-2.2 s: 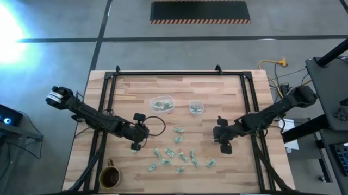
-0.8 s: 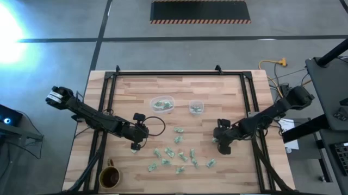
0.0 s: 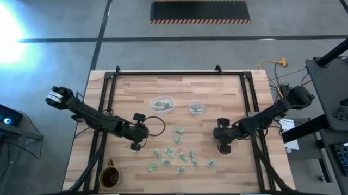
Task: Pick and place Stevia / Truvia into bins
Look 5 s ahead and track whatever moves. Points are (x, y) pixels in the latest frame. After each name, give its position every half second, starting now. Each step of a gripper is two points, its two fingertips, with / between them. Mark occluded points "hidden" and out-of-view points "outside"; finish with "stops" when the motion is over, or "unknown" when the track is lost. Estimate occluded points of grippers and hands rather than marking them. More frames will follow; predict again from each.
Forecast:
green sweetener packet: (216, 138) (207, 124) (199, 108) (196, 105) stops
robot's left gripper: (149, 131)/(148, 135) (149, 131)/(148, 135) (149, 131)/(148, 135) (149, 131)/(149, 135) (149, 131)/(149, 135) (149, 131)/(149, 135) (148, 135)/(148, 138) (140, 142)/(140, 145) (136, 146)/(136, 149) (135, 149)/(136, 152) (138, 146)/(138, 148)
robot's right gripper: (216, 138)/(216, 138) (205, 120)/(205, 120) (201, 103)/(201, 103) (198, 100)/(198, 99) (195, 104)/(196, 103) (196, 105)/(197, 101) (199, 110)/(200, 106) (201, 117)/(202, 114) stops

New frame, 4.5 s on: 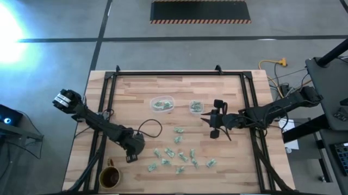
robot's left gripper: (135, 149)/(136, 152) (138, 146)/(138, 148) (140, 144)/(140, 144) (152, 132)/(152, 132) (156, 106)/(156, 106) (160, 99)/(160, 99) (160, 99)/(161, 101) (161, 100)/(161, 103) (161, 109)/(161, 112) (156, 114)/(156, 117) (148, 113)/(149, 117)
robot's right gripper: (201, 117)/(201, 115) (201, 117)/(201, 115) (201, 117)/(201, 115) (201, 117)/(201, 115) (201, 117)/(201, 115) (201, 117)/(201, 115) (201, 117)/(202, 115) (202, 126)/(202, 124) (196, 134)/(196, 132) (185, 134)/(185, 132) (182, 132)/(182, 129)

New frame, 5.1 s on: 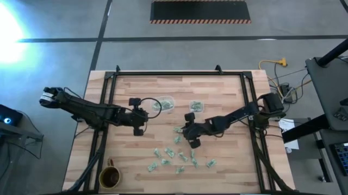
green sweetener packet: (179, 130) (179, 130) (179, 130) (179, 130) (185, 118) (194, 110) (196, 107) stops
robot's left gripper: (148, 113)/(149, 117) (149, 113)/(149, 116) (148, 113)/(149, 117) (148, 113)/(149, 117) (148, 113)/(149, 117) (149, 113)/(149, 117) (149, 113)/(150, 117) (152, 119)/(152, 122) (156, 140)/(155, 143) (159, 150)/(157, 153) (159, 153)/(158, 156)
robot's right gripper: (182, 132)/(182, 129) (181, 133)/(180, 129) (181, 131)/(181, 130) (181, 130)/(181, 130) (187, 120)/(187, 120) (198, 112)/(198, 112) (199, 107)/(200, 107) (198, 112)/(199, 107) (198, 118)/(198, 114) (198, 122)/(199, 118) (198, 122)/(199, 118)

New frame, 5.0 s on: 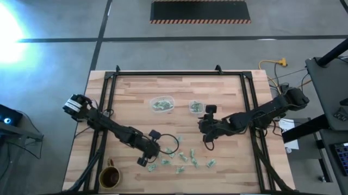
green sweetener packet: (158, 153) (158, 153) (158, 152) (162, 139) (161, 116) hidden (162, 105) stops
robot's left gripper: (159, 153)/(158, 156) (158, 153)/(157, 156) (158, 151)/(158, 152) (163, 139)/(163, 139) (161, 114)/(161, 114) (159, 103)/(159, 103) (159, 102)/(160, 104) (162, 113)/(162, 116) (162, 142)/(160, 146) (153, 162)/(151, 166) (153, 165)/(151, 169)

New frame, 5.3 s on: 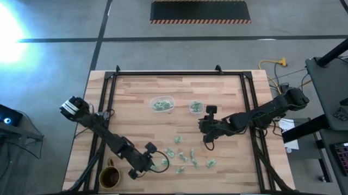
green sweetener packet: (152, 167) (152, 167) (152, 167) (154, 164) (160, 145) (161, 112) (160, 101) (162, 104) stops
robot's left gripper: (154, 166)/(152, 170) (156, 165)/(154, 169) (156, 165)/(154, 168) (156, 165)/(156, 165) (163, 144)/(163, 145) (162, 105)/(162, 105) (163, 96)/(163, 96) (164, 99)/(164, 100) (164, 98)/(165, 102) (164, 101)/(164, 105) (162, 106)/(163, 110)
robot's right gripper: (199, 122)/(199, 120) (199, 122)/(199, 120) (199, 122)/(199, 120) (199, 122)/(199, 120) (199, 122)/(199, 120) (199, 122)/(199, 120) (199, 122)/(199, 120) (199, 122)/(199, 120) (199, 128)/(199, 126) (196, 148)/(195, 146) (197, 151)/(196, 149)

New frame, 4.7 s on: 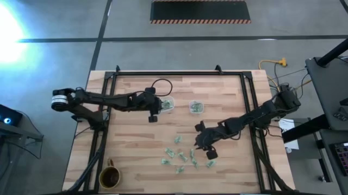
green sweetener packet: (192, 154) (192, 154) (192, 154) (192, 154) (192, 154) (192, 152) (192, 142) (195, 120) (196, 110) stops
robot's right gripper: (196, 149)/(195, 146) (195, 152)/(193, 149) (193, 155)/(191, 149) (193, 153)/(191, 149) (193, 151)/(192, 150) (192, 149)/(192, 149) (192, 146)/(192, 146) (197, 118)/(197, 118) (199, 105)/(199, 105) stops

